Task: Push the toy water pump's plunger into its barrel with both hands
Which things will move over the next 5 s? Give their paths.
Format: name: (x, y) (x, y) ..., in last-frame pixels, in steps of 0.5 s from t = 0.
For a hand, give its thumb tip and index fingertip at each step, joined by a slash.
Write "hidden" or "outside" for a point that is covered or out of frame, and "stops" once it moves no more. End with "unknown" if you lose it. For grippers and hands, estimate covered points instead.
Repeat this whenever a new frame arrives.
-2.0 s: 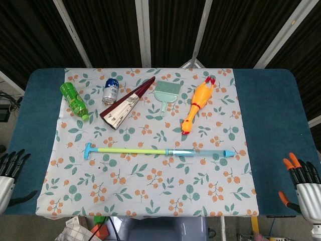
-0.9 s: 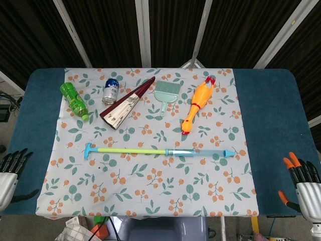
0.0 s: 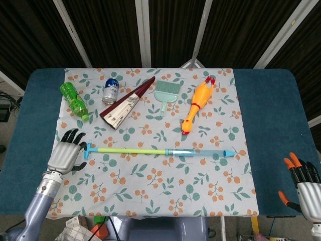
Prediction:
left hand: (86, 163)/(86, 148) (97, 156)/(98, 144) (97, 154)/(98, 143) (99, 154)/(99, 144) (99, 154)/(99, 144) (99, 154)/(100, 144) (101, 156)/(102, 146) (101, 156)/(102, 146) (99, 156)/(100, 146) (97, 155)/(98, 145) (96, 154)/(97, 144)
right hand: (279, 191)/(285, 159) (278, 191)/(284, 159) (278, 192)/(283, 159) (278, 191)/(284, 159) (278, 191)/(285, 158) (277, 190)/(283, 157) (245, 179)/(245, 146) (223, 166)/(221, 141) (223, 161)/(221, 139) (228, 160)/(227, 141) (223, 159)/(222, 142)

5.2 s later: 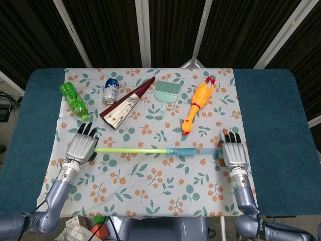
blue and green toy water pump: (160, 151) (159, 151) (158, 150) (158, 151) (157, 154) (154, 158) (152, 159) (153, 161) (155, 162) stops
left hand: (96, 153)/(97, 143) (94, 152)/(96, 143) (95, 152)/(97, 142) (101, 153)/(103, 143) (107, 157)/(109, 146) (113, 160)/(115, 149) (116, 161)/(117, 151) (117, 162)/(118, 151) (116, 166)/(118, 148) (105, 170)/(108, 141) (65, 179)/(59, 145)
right hand: (222, 159)/(221, 143) (222, 158)/(221, 143) (220, 157)/(220, 143) (215, 158)/(215, 144) (208, 160)/(208, 147) (198, 164)/(197, 150) (190, 166)/(189, 152) (188, 168)/(187, 154) (192, 169)/(189, 147) (212, 168)/(211, 137) (252, 175)/(257, 143)

